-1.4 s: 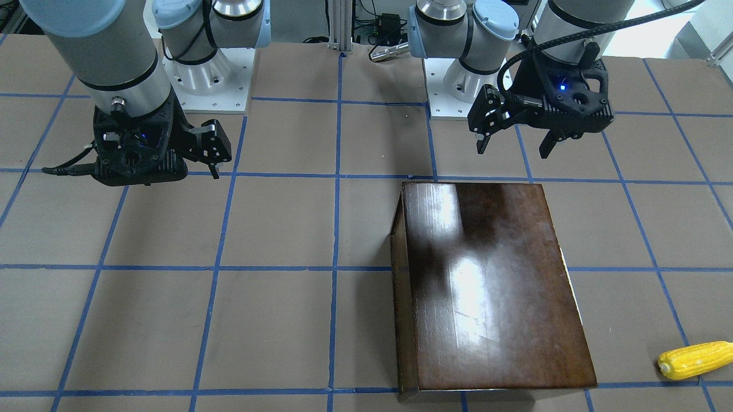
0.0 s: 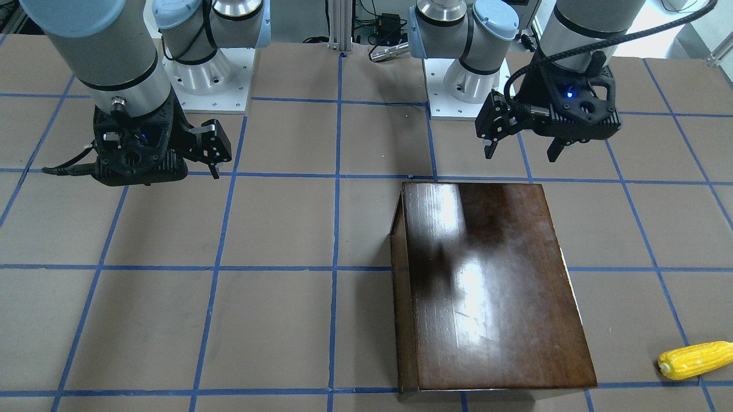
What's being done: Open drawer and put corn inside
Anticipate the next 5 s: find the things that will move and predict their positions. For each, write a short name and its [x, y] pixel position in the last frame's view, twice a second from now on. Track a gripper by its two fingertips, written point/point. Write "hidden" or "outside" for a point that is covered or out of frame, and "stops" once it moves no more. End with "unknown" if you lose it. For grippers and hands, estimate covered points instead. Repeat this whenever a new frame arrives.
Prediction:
robot's left gripper: [546, 159]/[489, 156] [578, 192]/[521, 189] [624, 234]/[575, 229] [639, 264]/[597, 257] [619, 282]/[583, 275] [606, 289]/[573, 283] [600, 293]/[568, 284] [595, 294]/[563, 285] [588, 292]/[557, 284] [588, 292]/[557, 285] [596, 293]/[564, 286]

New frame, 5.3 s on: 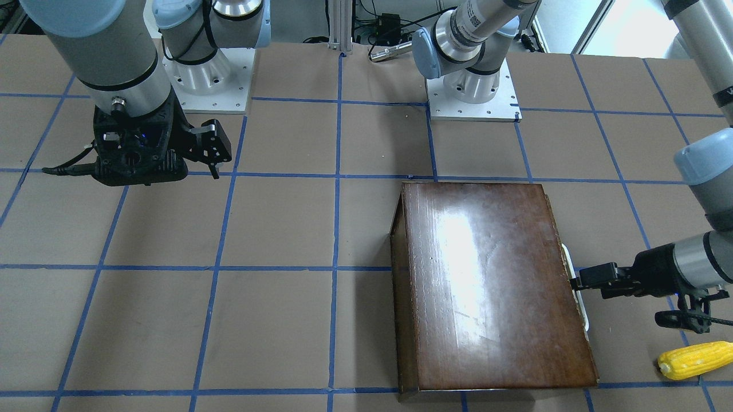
wooden drawer with pale interior: [506, 286] [517, 286] [528, 286] [539, 286] [551, 286] [558, 286] stops
robot's left gripper: [599, 293]/[567, 287] [612, 290]/[579, 285] [619, 289]/[586, 284] [639, 283]/[606, 280] [654, 282]/[621, 280] [663, 281]/[629, 280] [689, 284]/[651, 281] [729, 305]/[680, 286] outside/[690, 309] [732, 365]/[692, 325] [717, 374]/[685, 331]

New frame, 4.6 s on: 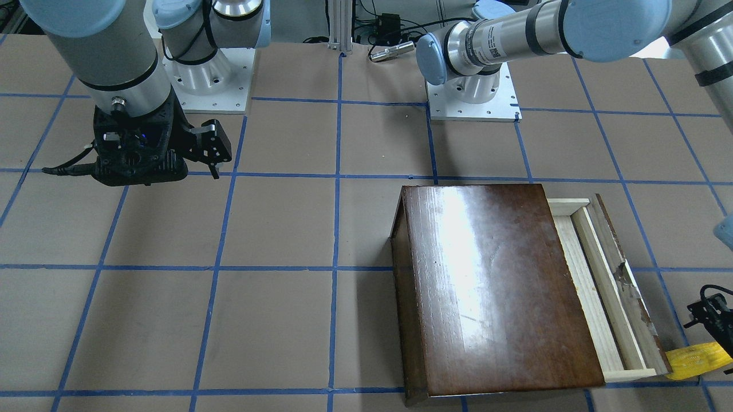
yellow corn cob: [699, 359] [699, 359] [699, 359] [702, 356] [715, 345] [714, 327] [703, 304] [692, 281] [662, 278] [630, 279] [603, 278]
robot's left gripper: [726, 368]/[689, 327] [717, 376]/[686, 333] [712, 378]/[685, 338] [707, 370]/[694, 350] [716, 357]/[701, 338] outside/[729, 311] outside/[726, 288] [697, 280]/[681, 279] [630, 280]/[616, 281] [607, 282]/[593, 283] [600, 277]/[587, 278]

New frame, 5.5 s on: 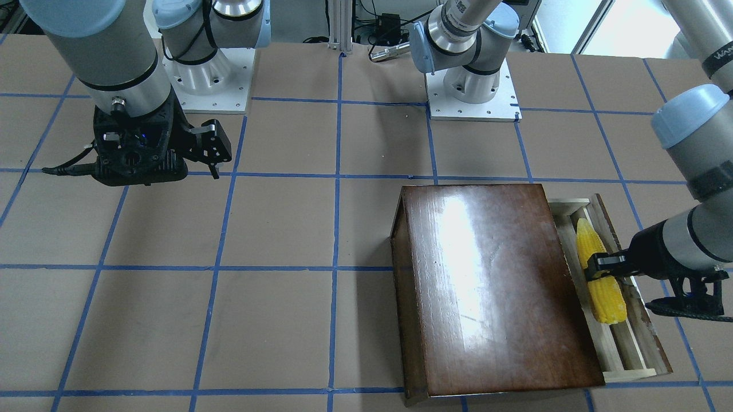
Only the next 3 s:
robot's left gripper: [601, 274]/[588, 275] [626, 276]/[584, 276] [640, 264]/[593, 265] [619, 223]/[564, 225] [526, 180]/[468, 176] [524, 161]/[469, 158] [541, 155]/[486, 154]

